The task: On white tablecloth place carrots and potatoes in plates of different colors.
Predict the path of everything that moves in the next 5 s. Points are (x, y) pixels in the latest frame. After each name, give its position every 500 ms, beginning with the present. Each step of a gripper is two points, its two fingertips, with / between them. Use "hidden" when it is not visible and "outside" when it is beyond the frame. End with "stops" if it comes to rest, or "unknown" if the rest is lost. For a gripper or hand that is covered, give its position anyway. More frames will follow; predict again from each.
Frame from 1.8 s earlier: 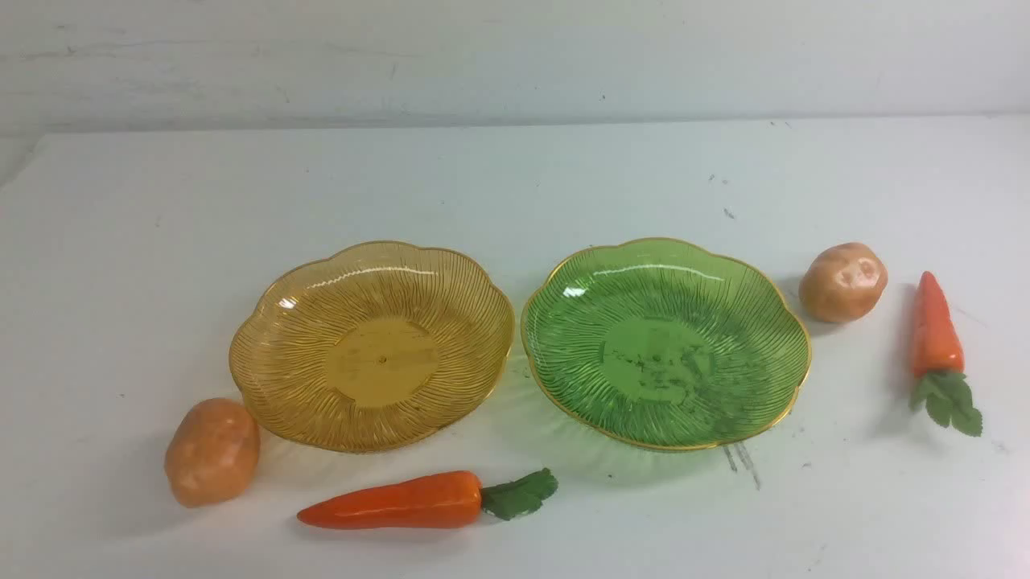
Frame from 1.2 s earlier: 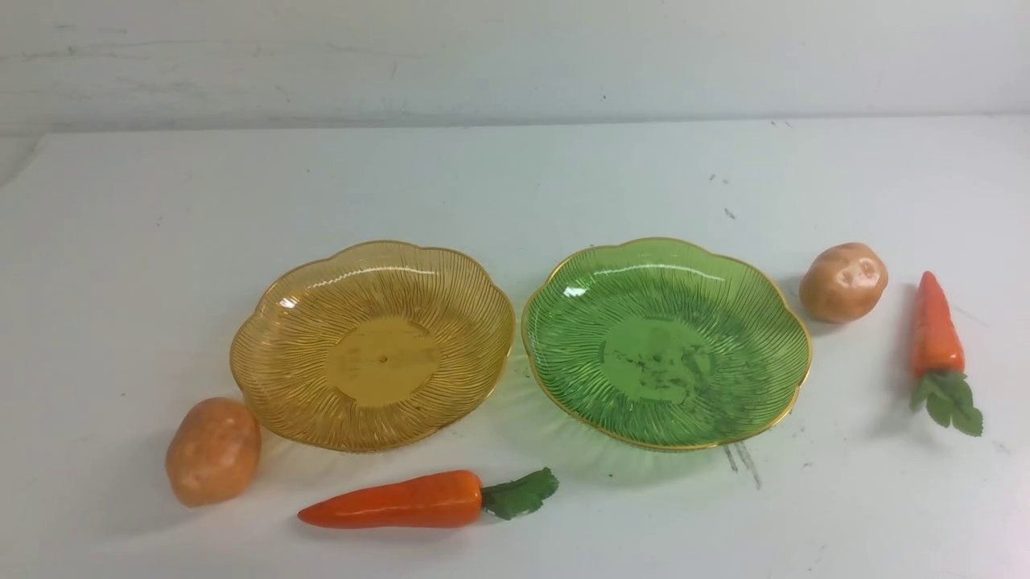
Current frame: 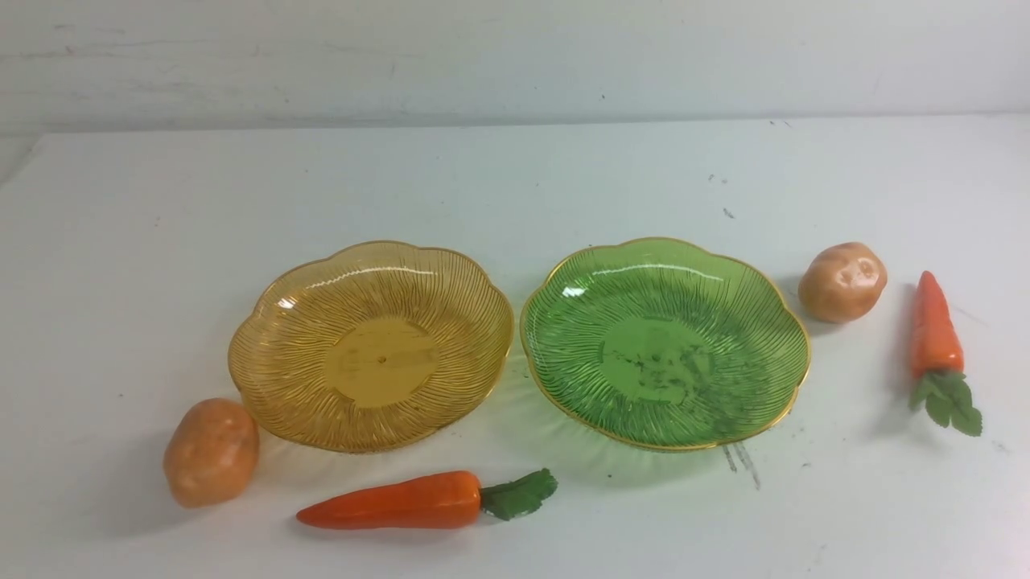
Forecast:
oblong brown potato: (212, 452) (212, 452) (212, 452) (208, 457) (146, 425) (273, 348) (312, 354) (302, 350) (304, 337) stops
dimpled brown potato: (843, 281) (843, 281) (843, 281) (843, 281) (843, 281) (843, 281) (843, 281) (843, 281) (842, 266) (637, 154) (433, 343)
robot's left gripper: outside (117, 434)/(117, 434) (161, 392)/(224, 397) (169, 458)/(226, 464) (273, 283)/(326, 298) (287, 298)/(366, 313) (289, 282)/(350, 294) (297, 271)/(329, 277) (219, 193)/(220, 194) (174, 216)/(176, 216) (147, 248)/(149, 249)
robot's right gripper: outside outside outside outside outside (904, 211)/(932, 215) (808, 252)/(884, 275) (806, 268)/(869, 287) (568, 163)/(630, 173) (401, 332)/(465, 323) (413, 324)/(484, 307)

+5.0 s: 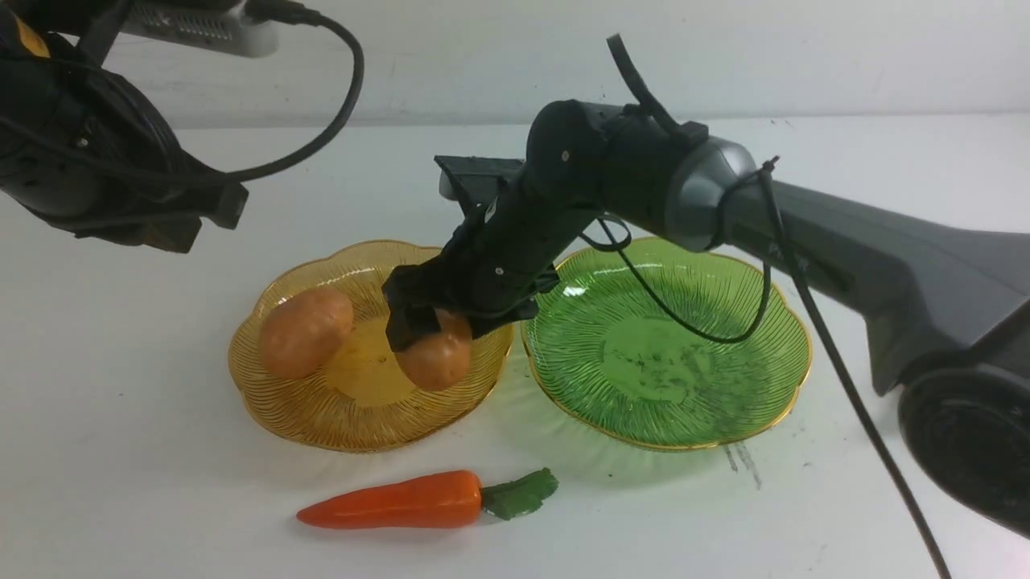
dimpled brown potato: (433, 343) (401, 363) (425, 346) stops
orange carrot with green leaves: hidden (940, 352) (940, 352) (856, 334) (771, 316) (687, 298) (665, 326) (647, 349) stops
orange carrot with green leaves: (430, 500) (430, 500) (430, 500) (430, 500) (430, 500) (430, 500) (430, 500) (440, 497) (492, 480) (545, 464) (597, 426)
robot's left gripper: (147, 248)/(149, 249) (156, 293)/(158, 293) (243, 356)/(244, 357) (242, 356)/(244, 357) (242, 356)/(244, 356) (275, 360)/(276, 361) (411, 381)/(424, 394) (469, 415)/(490, 471) (477, 439)/(496, 499) (484, 491)/(494, 521) (660, 341)/(666, 379)
robot's right gripper: (413, 324)/(484, 307) (767, 118)/(770, 118) (938, 293)/(974, 298) (898, 368)/(947, 374) (785, 271)/(829, 277) (647, 320)/(709, 314) (686, 299)/(756, 281) (748, 223)/(803, 204) (749, 223)/(804, 203) (751, 222)/(806, 202) (858, 165)/(924, 145)

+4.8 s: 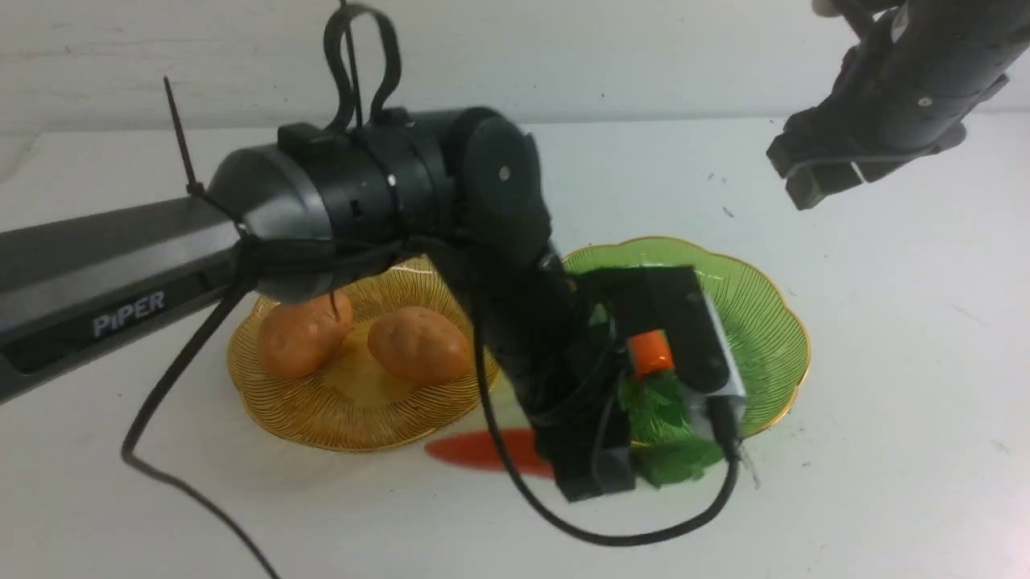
orange carrot with green leaves: (576, 454) (629, 384) (682, 314) (687, 312) (695, 311) stops
robot's left gripper: (584, 456)/(592, 490) (724, 276)/(720, 312) (749, 212)/(753, 292) (747, 196)/(765, 242) (498, 130)/(500, 130) (202, 347)/(203, 348) (94, 410)/(96, 411) (93, 409)/(95, 410) (50, 494)/(51, 494) outside outside
robot's right gripper: (788, 204)/(846, 180) (938, 111)/(1015, 94) (937, 106)/(1014, 90) (939, 107)/(1013, 89) outside outside outside outside outside outside outside

